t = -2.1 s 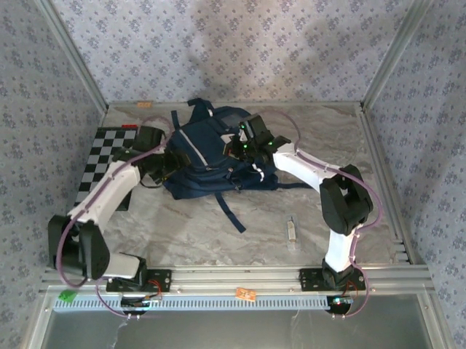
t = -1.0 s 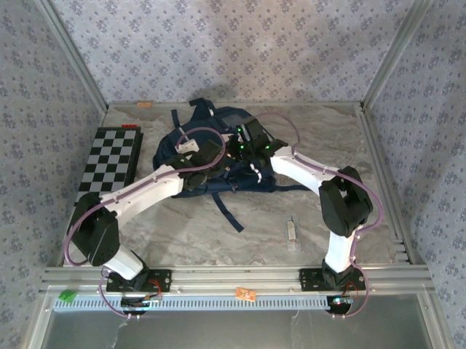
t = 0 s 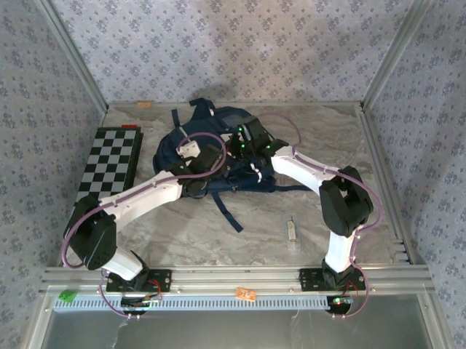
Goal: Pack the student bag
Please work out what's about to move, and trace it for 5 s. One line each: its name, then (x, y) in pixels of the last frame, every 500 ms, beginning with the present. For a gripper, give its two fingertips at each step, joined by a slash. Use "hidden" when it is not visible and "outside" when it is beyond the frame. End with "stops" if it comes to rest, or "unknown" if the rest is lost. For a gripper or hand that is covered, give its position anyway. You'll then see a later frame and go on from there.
robot's left gripper: (193, 174)/(216, 162) (193, 174)/(218, 163) (189, 172)/(206, 162) (189, 169)/(200, 164) (192, 165)/(194, 164) (184, 172)/(191, 170) (179, 168)/(195, 167) (182, 160)/(195, 162) (189, 163)/(196, 165) (190, 166)/(190, 166) (193, 164)/(193, 164)

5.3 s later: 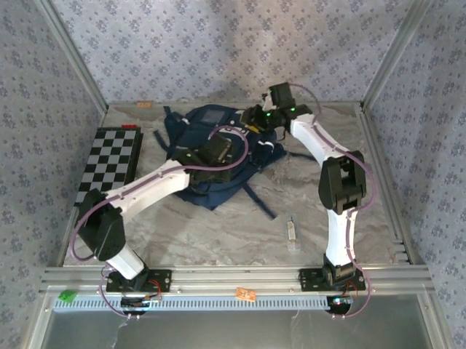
clear plastic stationery case: (292, 232) (292, 232) (292, 232) (292, 232) (292, 232) (292, 232) (292, 232) (292, 232) (292, 232) (290, 233) (289, 222)
robot's left gripper: (223, 169)/(223, 169) (229, 170)/(229, 170) (225, 175)/(225, 175) (193, 175)/(193, 175) (197, 174)/(197, 174) (199, 175)/(199, 175) (200, 179)/(209, 180) (209, 190)/(224, 194) (207, 188)/(223, 191) (204, 185)/(220, 189) (207, 163)/(223, 171)
robot's right gripper: (242, 121)/(249, 126) (235, 149)/(243, 156) (237, 155)/(237, 155) (248, 146)/(249, 146) (233, 159)/(244, 167) (246, 153)/(246, 153) (255, 158)/(268, 164) (285, 216)/(309, 222) (279, 229)/(299, 234) (285, 236)/(295, 238) (284, 223)/(294, 225)

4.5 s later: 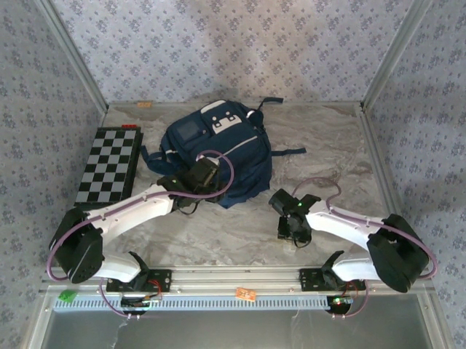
navy blue backpack: (218, 153) (218, 153) (217, 152) (224, 157) (230, 162) (231, 162) (230, 162) (230, 162) (229, 161) (235, 160) (238, 161)
clear plastic stationery case: (290, 233) (289, 222) (285, 208) (272, 177) (257, 155) (250, 154) (249, 155) hidden hidden hidden hidden
robot's left gripper: (204, 185)/(220, 188) (207, 163)/(223, 171) (211, 153)/(217, 156) (222, 147)/(222, 147) (238, 153)/(239, 153) (238, 153)/(239, 153) (238, 155)/(240, 154) (203, 166)/(213, 159) (219, 180)/(224, 171) (227, 171)/(227, 171) (235, 170)/(235, 170)
robot's right gripper: (285, 236)/(295, 238) (284, 222)/(294, 225) (282, 211)/(291, 214) (264, 178)/(273, 180) (252, 151)/(263, 155) (247, 150)/(255, 155) (251, 150)/(259, 155) (253, 171)/(264, 173) (252, 181)/(265, 183) (242, 192)/(256, 193) (242, 186)/(255, 189)

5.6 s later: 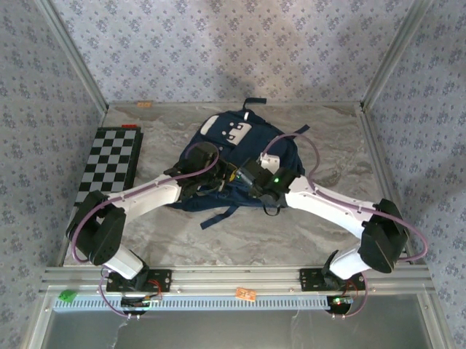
navy blue backpack: (241, 162) (241, 162) (241, 162) (239, 162) (229, 163) (221, 163) (221, 164) (218, 161) (216, 159) (217, 159) (213, 158)
robot's left gripper: (235, 172)/(236, 172) (235, 171)/(235, 171) (235, 171)/(235, 171) (234, 170)/(234, 170) (218, 167)/(218, 167) (181, 146)/(188, 138) (192, 180)/(197, 167) (180, 162)/(180, 162) (182, 176)/(189, 162) (199, 172)/(201, 169) (183, 163)/(184, 162)
robot's right gripper: (259, 185)/(267, 186) (246, 184)/(256, 185) (245, 184)/(252, 185) (251, 184)/(251, 184) (261, 182)/(261, 182) (219, 188)/(219, 188) (214, 185)/(215, 185) (242, 183)/(242, 183) (225, 186)/(225, 186) (229, 183)/(229, 183) (258, 159)/(258, 159)

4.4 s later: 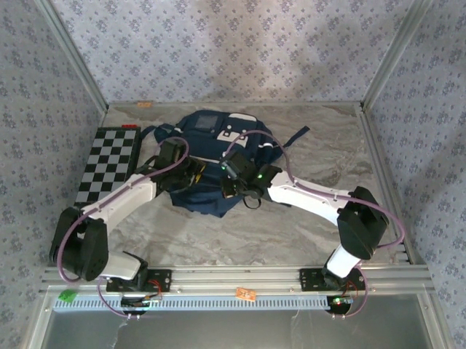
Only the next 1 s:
robot's left gripper: (199, 173)/(202, 167) (184, 163)/(184, 163) (161, 171)/(180, 153)
robot's right gripper: (227, 184)/(227, 184) (259, 161)/(259, 161) (261, 159)/(286, 156)

